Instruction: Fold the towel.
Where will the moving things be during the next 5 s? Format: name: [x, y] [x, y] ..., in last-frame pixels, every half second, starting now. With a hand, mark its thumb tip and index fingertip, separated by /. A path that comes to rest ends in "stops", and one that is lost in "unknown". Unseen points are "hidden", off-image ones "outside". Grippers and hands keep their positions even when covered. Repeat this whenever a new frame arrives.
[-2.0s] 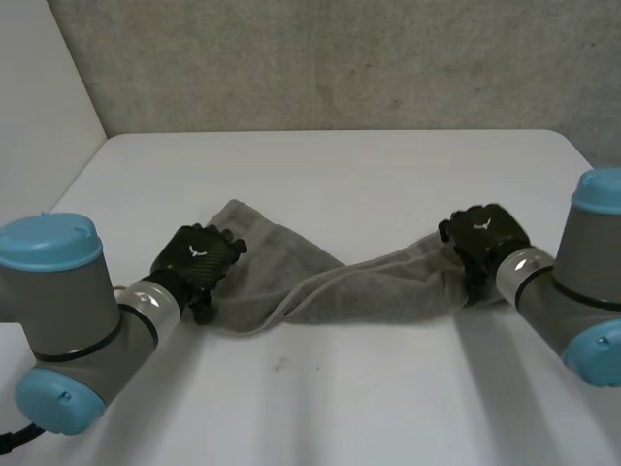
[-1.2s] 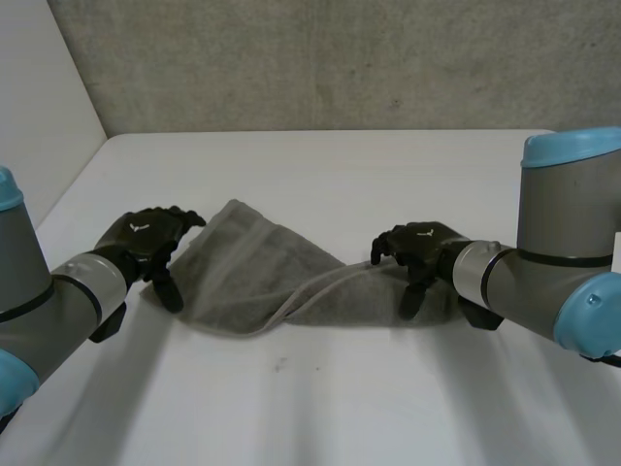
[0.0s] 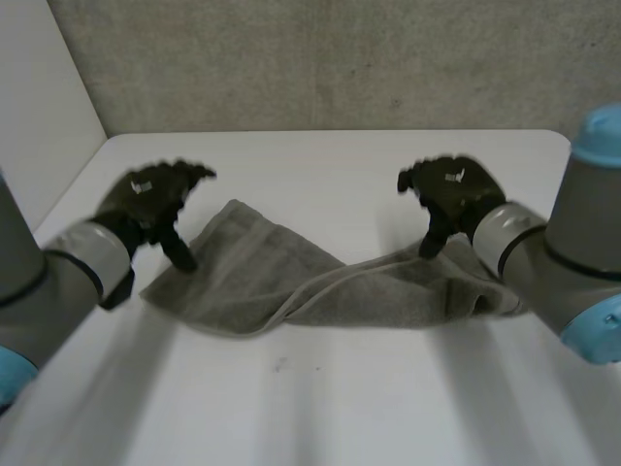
gray towel: [336, 282] [336, 282] [336, 282] [334, 284] [342, 284] [344, 285] [340, 296] [343, 311] [329, 277] [278, 173] [309, 238]
left robot hand: [189, 267]/[213, 175] [190, 243]/[214, 145] [205, 336]/[240, 260] [202, 307]/[221, 282] [225, 308]/[249, 254] [231, 316]/[254, 277] [228, 253]/[249, 225] [231, 207]/[252, 183] [223, 183]/[244, 160] [185, 125]/[204, 105] [204, 277]/[222, 251]
right robot hand: [426, 253]/[402, 188] [427, 206]/[405, 135] [413, 298]/[391, 242] [390, 306]/[366, 278] [427, 282]/[402, 256] [420, 278]/[398, 253] [403, 330]/[382, 309] [391, 331]/[363, 299] [399, 257]/[367, 213] [426, 161]/[403, 122] [414, 285]/[391, 251]

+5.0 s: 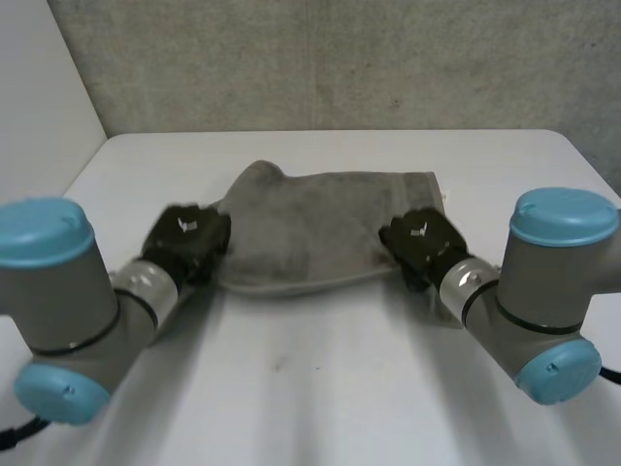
gray towel: [309, 238] [300, 255] [301, 254] [301, 254] [306, 249] [318, 237] [316, 225] [315, 188] [304, 209] [289, 246] [282, 261]
left robot hand: [204, 277]/[222, 251] [205, 345]/[232, 296] [206, 349]/[238, 288] [207, 360]/[244, 293] [204, 331]/[234, 284] [182, 287]/[207, 254] [181, 225]/[198, 201] [160, 227]/[179, 206] [146, 271]/[168, 238] [135, 321]/[160, 272] [116, 339]/[140, 285]
right robot hand: [414, 285]/[391, 251] [414, 295]/[396, 267] [435, 281]/[423, 260] [441, 276]/[433, 255] [450, 269]/[439, 247] [469, 256]/[451, 230] [448, 206]/[432, 181] [432, 228]/[411, 203] [425, 263]/[403, 235] [420, 296]/[399, 265] [429, 313]/[406, 282]

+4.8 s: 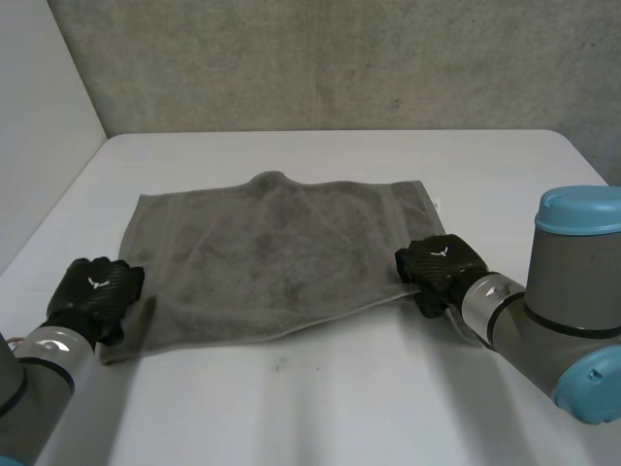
gray towel: [281, 261] [282, 261] [284, 261] [290, 260] [295, 259] [300, 258] [301, 258] [313, 259] [339, 262] [343, 264] [306, 269]
left robot hand: [114, 340]/[139, 282] [121, 337]/[143, 290] [128, 327]/[149, 289] [139, 295]/[160, 247] [150, 262]/[172, 205] [157, 242]/[182, 176] [154, 271]/[184, 203] [148, 291]/[182, 219] [141, 298]/[175, 219] [137, 303]/[171, 218] [170, 276]/[198, 185]
right robot hand: [427, 311]/[405, 280] [433, 316]/[409, 284] [434, 313]/[410, 282] [419, 280]/[396, 250] [403, 247]/[383, 218] [400, 232]/[381, 198] [447, 286]/[422, 230] [467, 297]/[439, 235] [445, 244]/[418, 200] [365, 231]/[341, 205] [285, 285]/[249, 238]

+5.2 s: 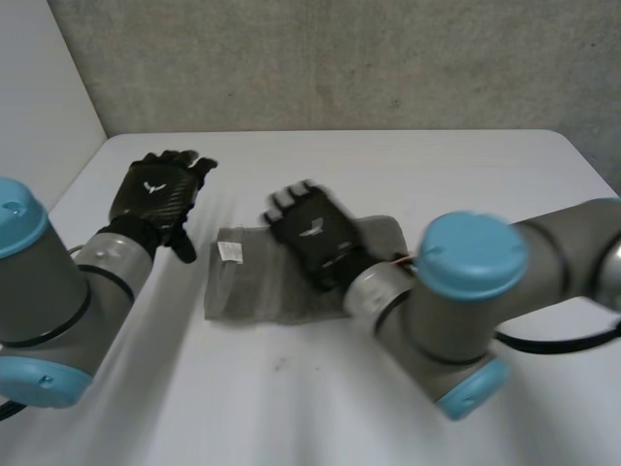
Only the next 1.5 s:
gray towel: [307, 272] [310, 271] [297, 272] [283, 272]
left robot hand: [188, 257]/[213, 164] [237, 297]/[258, 216] [236, 297]/[255, 215] [236, 296]/[252, 214]
right robot hand: [315, 282]/[268, 217] [421, 308]/[405, 280] [378, 304]/[359, 258] [335, 300]/[313, 237]

